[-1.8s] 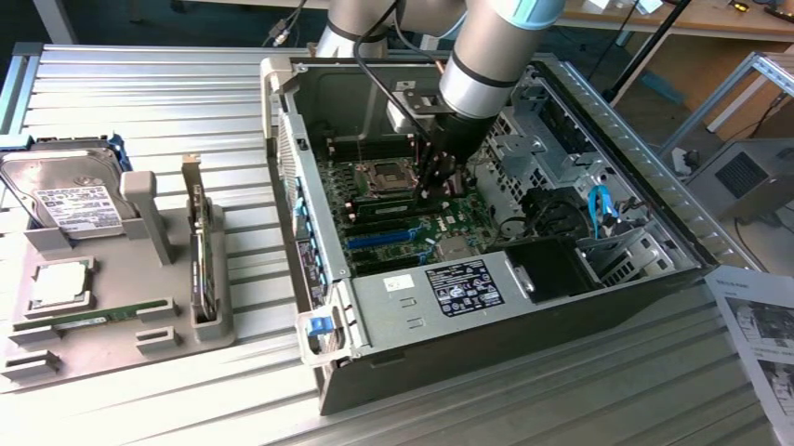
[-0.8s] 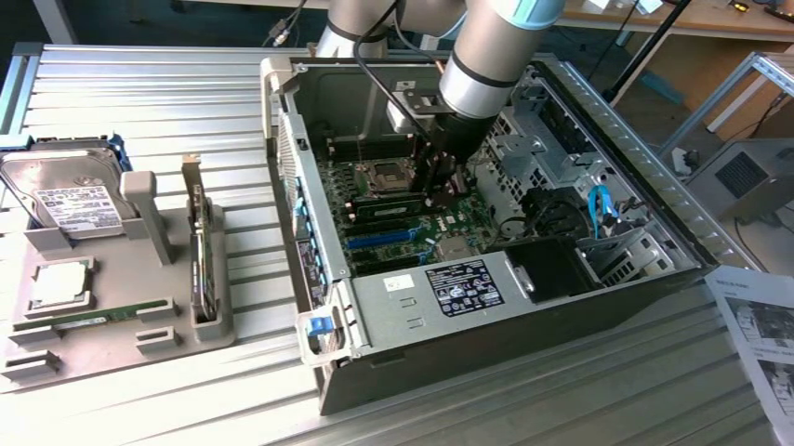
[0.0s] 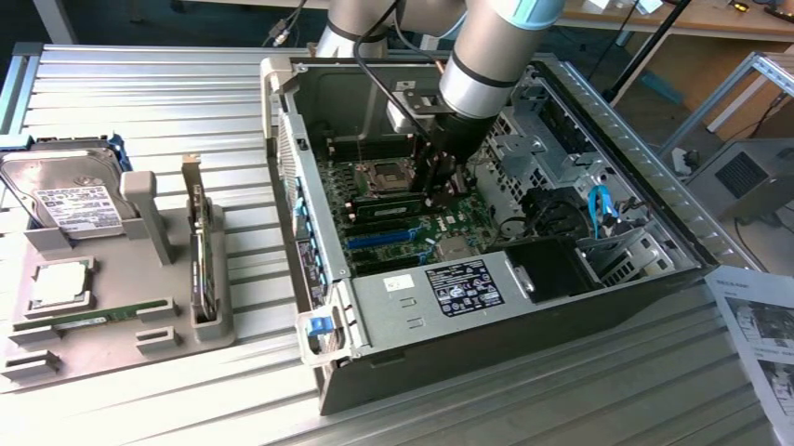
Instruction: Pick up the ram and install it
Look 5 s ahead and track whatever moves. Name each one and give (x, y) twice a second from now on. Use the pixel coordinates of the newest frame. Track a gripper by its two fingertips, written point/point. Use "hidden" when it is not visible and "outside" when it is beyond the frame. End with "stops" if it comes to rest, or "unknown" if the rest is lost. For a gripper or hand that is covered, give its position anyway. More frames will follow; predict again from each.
gripper: (417, 192)/(425, 211) (417, 192)/(425, 211) (418, 188)/(427, 207) (421, 181)/(429, 200) (423, 174)/(432, 194) (425, 169)/(434, 188) (427, 163)/(436, 183) (427, 163)/(437, 182) (429, 159)/(438, 178) (431, 154)/(440, 173) (432, 150)/(442, 169)

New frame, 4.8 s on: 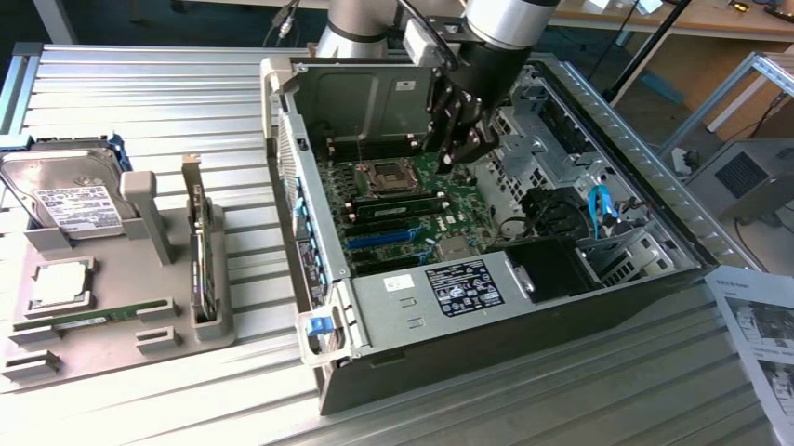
gripper: (432, 151)/(441, 171) (433, 146)/(443, 166) (434, 145)/(444, 164) (434, 144)/(444, 164) (435, 142)/(445, 161) (436, 138)/(446, 158) (437, 135)/(448, 154) (438, 134)/(448, 154) (438, 134)/(448, 154) (438, 134)/(448, 154) (440, 140)/(445, 148)

